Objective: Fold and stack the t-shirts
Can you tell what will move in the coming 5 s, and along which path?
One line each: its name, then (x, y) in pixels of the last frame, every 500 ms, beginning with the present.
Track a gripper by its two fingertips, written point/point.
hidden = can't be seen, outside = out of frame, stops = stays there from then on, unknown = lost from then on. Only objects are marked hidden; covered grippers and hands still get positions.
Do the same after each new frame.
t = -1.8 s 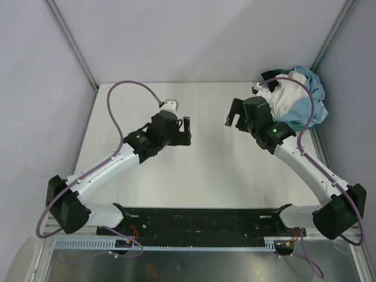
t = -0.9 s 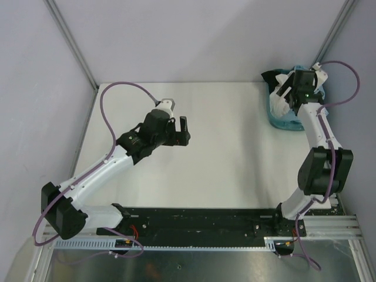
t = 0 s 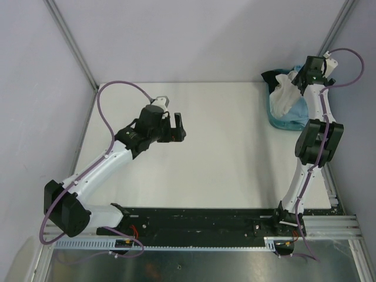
light blue printed t-shirt: (305, 101) (305, 101) (305, 101) (305, 101) (306, 98) (304, 88) (297, 78) (287, 81) (257, 91) (210, 98) (184, 109)
robot's right gripper: (302, 85)/(317, 95) (310, 96)/(324, 107) (307, 102)/(317, 110) (312, 104)/(312, 104) (317, 92)/(317, 92) (324, 65)/(324, 65) (320, 33)/(320, 33) (321, 14)/(321, 14) outside (233, 0)/(233, 0) (205, 71)/(219, 73)

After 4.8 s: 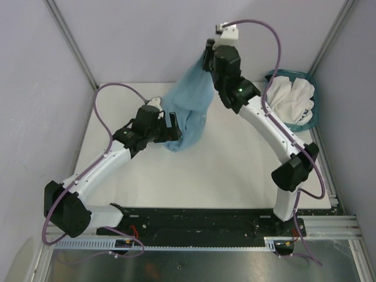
light blue printed t-shirt: (184, 107) (182, 114) (180, 121) (179, 124) (179, 122) (180, 123) (181, 123) (184, 126) (188, 126) (193, 125) (196, 113)
robot's left gripper: (162, 135)/(180, 133) (159, 146)/(177, 142) (165, 154)/(180, 150) (173, 159)/(188, 156) (181, 154)/(195, 151) (187, 147)/(199, 147) (188, 149)/(192, 150) (180, 148)/(180, 148) (168, 132)/(168, 132) (156, 106)/(156, 106) (155, 109)/(155, 109)
robot's right gripper: (206, 51)/(212, 51) (218, 110)/(232, 112) (197, 119)/(211, 119) (192, 115)/(205, 115) (212, 117)/(212, 117) (215, 115)/(215, 115) (216, 117)/(216, 117) (221, 112)/(221, 112) (227, 103)/(227, 103) (235, 87)/(235, 87) (220, 100)/(220, 100)

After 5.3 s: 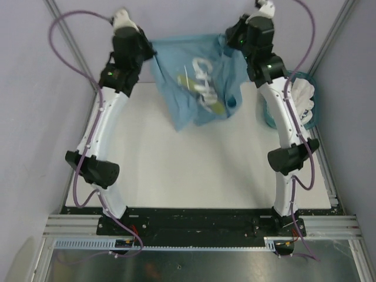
light blue printed t-shirt: (199, 78) (181, 75) (175, 127) (173, 132) (173, 132) (173, 132) (173, 132) (174, 131) (174, 130) (174, 129) (178, 123)
robot's left gripper: (149, 43)/(149, 43) (134, 81)/(134, 81) (135, 152)/(146, 146) (127, 166)/(135, 157) (117, 183)/(122, 174) (112, 192)/(116, 184) (114, 181)/(114, 181) (108, 171)/(108, 171) (106, 166)/(106, 166) (105, 164)/(105, 164) (98, 141)/(98, 141)
robot's right gripper: (230, 31)/(230, 31) (242, 80)/(242, 80) (229, 140)/(241, 144) (234, 145)/(244, 149) (233, 151)/(242, 154) (233, 151)/(241, 154) (237, 150)/(244, 153) (231, 147)/(237, 149) (231, 149)/(238, 152) (233, 151)/(234, 151) (242, 129)/(242, 129)

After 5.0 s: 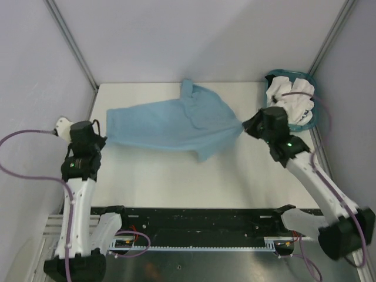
light blue printed t-shirt: (178, 122) (179, 127) (178, 96) (182, 69) (186, 119) (184, 122) (184, 123) (185, 123) (185, 125) (184, 129) (183, 129)
robot's left gripper: (96, 138)/(96, 138) (76, 104)/(76, 104) (93, 43)/(93, 43) (84, 61)/(84, 61) (118, 144)/(118, 144) (119, 146)/(119, 146) (120, 147)/(120, 147) (120, 150)/(120, 150) (119, 152)/(119, 152) (116, 169)/(116, 169) (114, 171)/(115, 170)
robot's right gripper: (244, 124)/(244, 124) (261, 84)/(261, 84) (251, 30)/(251, 30) (266, 56)/(266, 56) (244, 131)/(244, 131) (242, 136)/(252, 140) (240, 159)/(246, 161) (237, 164)/(242, 165) (240, 167)/(240, 167) (231, 185)/(231, 185) (231, 177)/(231, 177)

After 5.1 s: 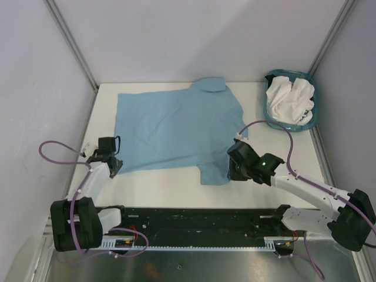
robot's left gripper: (113, 173)/(115, 168) (111, 178)/(114, 174) (112, 176)/(114, 172) (113, 172)/(113, 172) (112, 171)/(112, 171) (112, 169)/(112, 169) (112, 169)/(112, 169) (111, 168)/(111, 168) (106, 167)/(106, 167) (112, 145)/(112, 145) (114, 145)/(114, 145)
robot's right gripper: (229, 176)/(232, 176) (241, 168)/(247, 170) (241, 168)/(246, 170) (241, 168)/(246, 170) (240, 166)/(245, 168) (235, 171)/(241, 172) (231, 176)/(238, 177) (236, 175)/(236, 175) (241, 175)/(241, 175) (232, 144)/(232, 144) (234, 134)/(234, 134)

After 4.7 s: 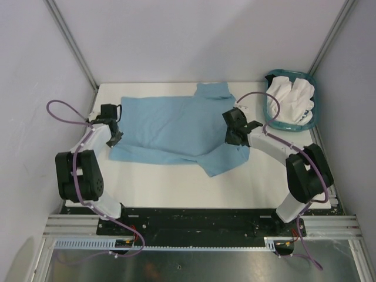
robot's left gripper: (114, 144)/(114, 144) (114, 145)/(114, 145) (113, 138)/(113, 138) (112, 139)/(117, 134) (115, 132)/(123, 124) (124, 138)/(131, 133) (126, 139)/(132, 133) (126, 139)/(132, 133) (126, 139)/(132, 133) (126, 139)/(132, 134) (129, 140)/(136, 134)
robot's right gripper: (231, 141)/(231, 141) (235, 133)/(235, 133) (236, 132)/(236, 132) (233, 131)/(239, 132) (232, 136)/(241, 137) (226, 150)/(234, 151) (210, 160)/(219, 160) (205, 157)/(213, 156) (209, 152)/(210, 152) (209, 138)/(209, 138) (205, 124)/(206, 124)

